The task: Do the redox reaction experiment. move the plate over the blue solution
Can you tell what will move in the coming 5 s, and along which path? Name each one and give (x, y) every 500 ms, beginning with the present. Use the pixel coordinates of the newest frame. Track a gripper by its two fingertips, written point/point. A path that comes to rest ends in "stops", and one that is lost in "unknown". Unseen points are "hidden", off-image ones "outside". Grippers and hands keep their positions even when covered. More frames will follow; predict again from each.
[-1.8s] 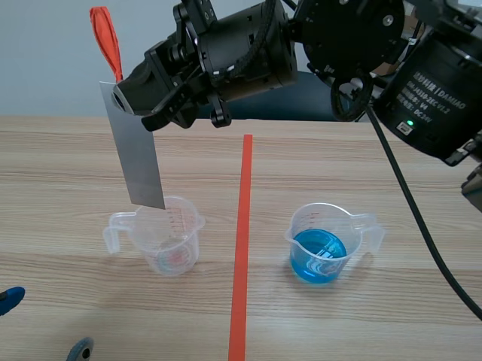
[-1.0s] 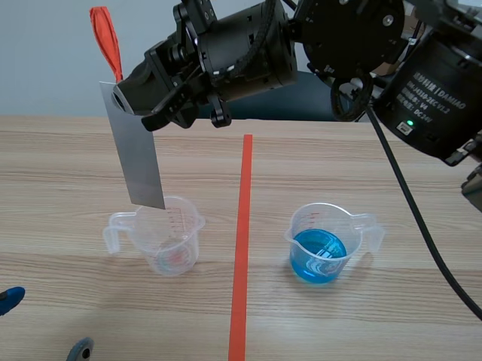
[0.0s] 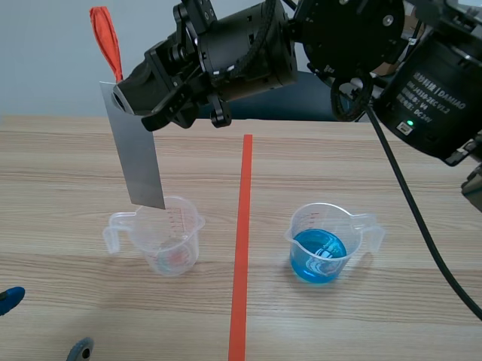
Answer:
metal plate with red loop: (134, 140) (157, 132) (233, 128) (310, 125) (370, 123) (376, 131) (365, 134) (360, 131) (343, 124) (285, 121) (340, 122)
robot's left gripper: (11, 293)/(74, 335) (11, 293)/(74, 335) (10, 292)/(72, 333) (10, 291)/(73, 332) (10, 291)/(73, 332) (10, 291)/(73, 332) (10, 291)/(72, 332) (10, 291)/(72, 332) (10, 291)/(72, 332) outside outside
robot's right gripper: (122, 96)/(123, 95) (146, 88)/(147, 87) (230, 57)/(231, 56) (338, 41)/(338, 40) (388, 78)/(388, 78) (394, 91)/(394, 90) (382, 92)/(382, 91) (380, 95)/(380, 94) (373, 75)/(373, 74) (283, 66)/(283, 65) (350, 76)/(350, 75)

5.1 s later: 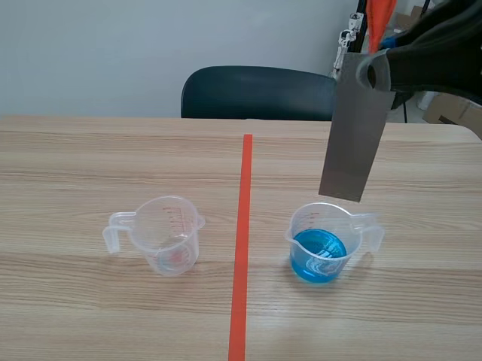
metal plate with red loop: (357, 123) (359, 115) (343, 114) (260, 132) (191, 138) (150, 134) (156, 154) (174, 151) (210, 113) (252, 95) (303, 110)
robot's left gripper: outside outside outside outside outside/(66, 334) outside/(69, 337) outside/(69, 340) outside/(57, 350) outside/(16, 282) outside (86, 188)/(86, 188)
robot's right gripper: (366, 71)/(366, 71) (387, 73)/(387, 72) (367, 60)/(368, 59) (264, 97)/(265, 96) (186, 102)/(186, 101) (145, 100)/(146, 99) (151, 130)/(152, 130) (142, 101)/(143, 100) (171, 66)/(172, 65) (274, 35)/(274, 35) (358, 39)/(358, 39)

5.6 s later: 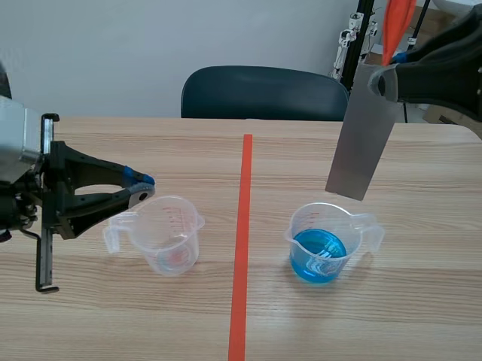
metal plate with red loop: (364, 128) (363, 132) (362, 136) (362, 137) (362, 137) (362, 137) (362, 137) (362, 137) (363, 140) stops
robot's left gripper: (146, 174)/(146, 174) (216, 187)/(216, 187) (262, 187)/(262, 187) (259, 200)/(259, 200) (257, 197)/(257, 197) stops
robot's right gripper: (378, 82)/(378, 81) (375, 95)/(376, 94) (375, 95)/(376, 94) (375, 95)/(376, 94) (375, 95)/(376, 94) (375, 95)/(376, 94) (375, 95)/(376, 94) (375, 95)/(376, 94) (376, 97)/(376, 97) (376, 99)/(376, 98) unknown

